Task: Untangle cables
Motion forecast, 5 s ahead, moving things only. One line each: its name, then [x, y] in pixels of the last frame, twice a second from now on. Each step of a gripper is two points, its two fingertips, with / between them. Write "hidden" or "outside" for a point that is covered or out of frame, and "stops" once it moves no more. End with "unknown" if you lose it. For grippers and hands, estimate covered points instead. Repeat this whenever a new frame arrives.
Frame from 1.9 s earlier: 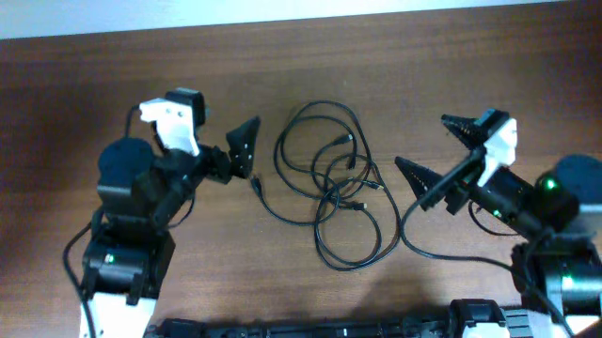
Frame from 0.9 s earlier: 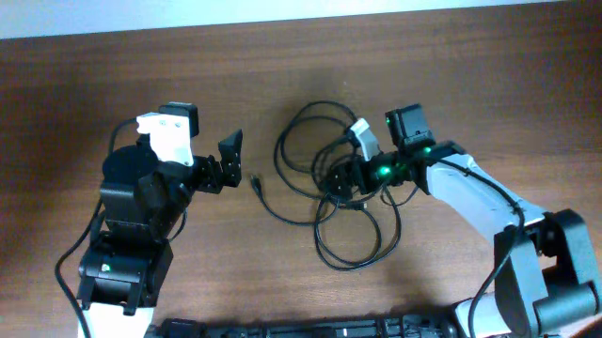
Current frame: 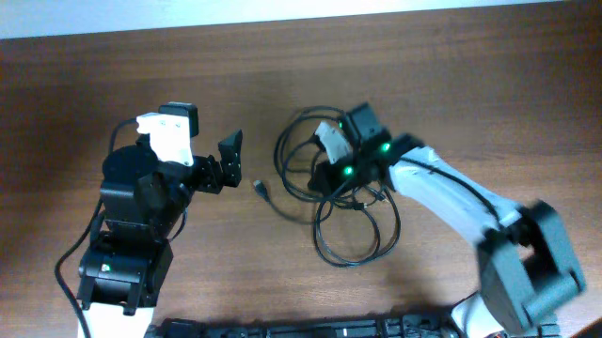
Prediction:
black cable: [315, 165] [344, 127] [367, 127] [409, 113] [451, 70] [546, 99] [569, 169] [568, 162] [570, 158] [575, 158] [576, 160]
black cable with gold plug: [356, 222] [356, 200] [358, 201] [358, 207] [364, 207] stops
robot's left gripper: [184, 126]/[239, 132] [183, 126]/[238, 132] [183, 126]/[238, 132] [183, 126]/[238, 132] [183, 126]/[238, 132] [183, 126]/[238, 132] [183, 126]/[238, 132] [183, 126]/[238, 132] [184, 126]/[238, 132] [189, 166]/[240, 170] [189, 168]/[241, 172]
robot's right gripper: [309, 190]/[309, 190] [354, 38]/[354, 38] [452, 72]/[452, 72] [502, 93]/[502, 93] outside outside outside outside outside [556, 126]/[580, 126] [420, 128]/[445, 121]

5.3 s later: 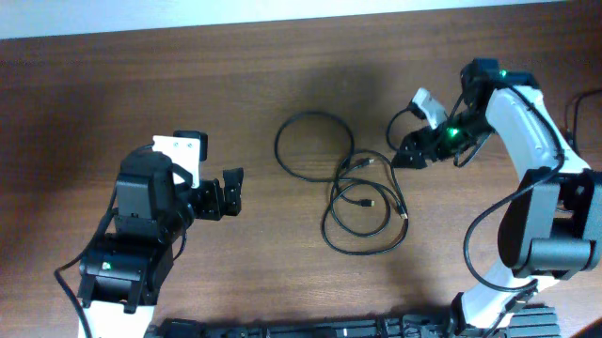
black cable with gold plug: [364, 207] [364, 207] [362, 207] [358, 209] [402, 165] [414, 151] [415, 150] [405, 148] [398, 133] [431, 57] [517, 110]
black looped cable: [327, 160] [327, 160] [327, 160] [327, 160] [351, 140] [355, 137] [356, 137] [349, 136] [347, 131] [379, 114] [408, 140]
robot's right gripper: [395, 163]/[418, 155] [387, 177]/[410, 172] [380, 182]/[395, 179] [388, 184]/[388, 184] [416, 102]/[416, 101] [438, 91]/[479, 77] [464, 121]/[506, 133] [424, 158]/[458, 172] [416, 151]/[416, 151] outside [590, 31]/[590, 31]

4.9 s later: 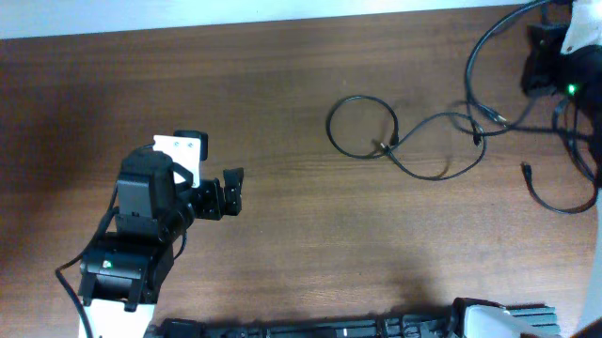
black cable with gold plug: [513, 108] [548, 126] [575, 136] [570, 113] [545, 92] [530, 82] [537, 80] [538, 80] [542, 79] stops
black looped cable: [400, 137] [462, 157] [512, 173] [509, 170] [504, 150] [500, 136] [500, 136] [500, 135] [536, 136] [553, 136] [553, 136]
robot's right gripper: [537, 26]/[537, 26] outside outside outside outside [466, 83]/[508, 67] [425, 143]/[449, 140] [434, 154]/[474, 146] [518, 160]/[557, 181] [384, 120]/[411, 103] [354, 147]/[383, 118]

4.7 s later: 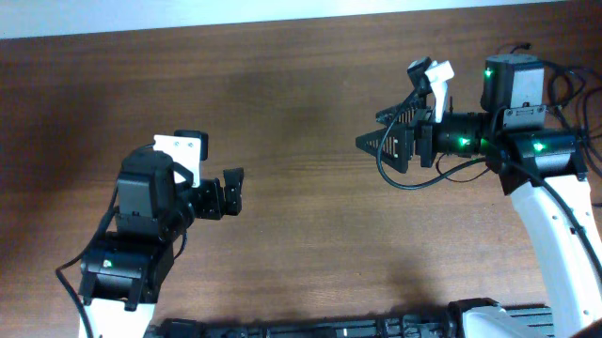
robot's left gripper: [190, 168]/[241, 172] [190, 168]/[241, 172] [190, 168]/[241, 172] [190, 168]/[241, 172] [190, 171]/[241, 175] [166, 176]/[222, 185] [179, 196]/[230, 204] [161, 199]/[212, 200] [157, 201]/[208, 198] stops
robot's right gripper: [357, 141]/[375, 117] [385, 139]/[432, 119] [389, 188]/[432, 166] [410, 188]/[458, 178] stops

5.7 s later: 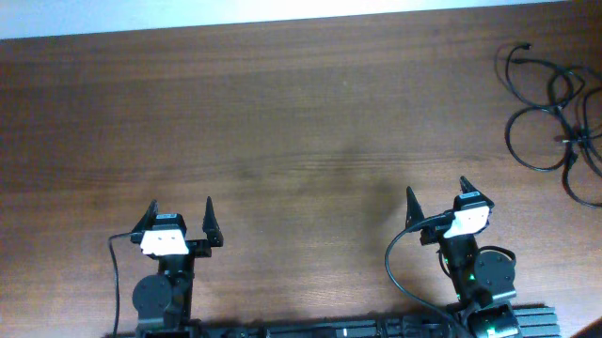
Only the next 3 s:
robot's right gripper: [410, 188]/[459, 178] [410, 188]/[459, 178] [434, 179]/[485, 180] [422, 183]/[472, 178] [424, 181]/[474, 177] [418, 187]/[466, 183] [434, 180]/[485, 179]

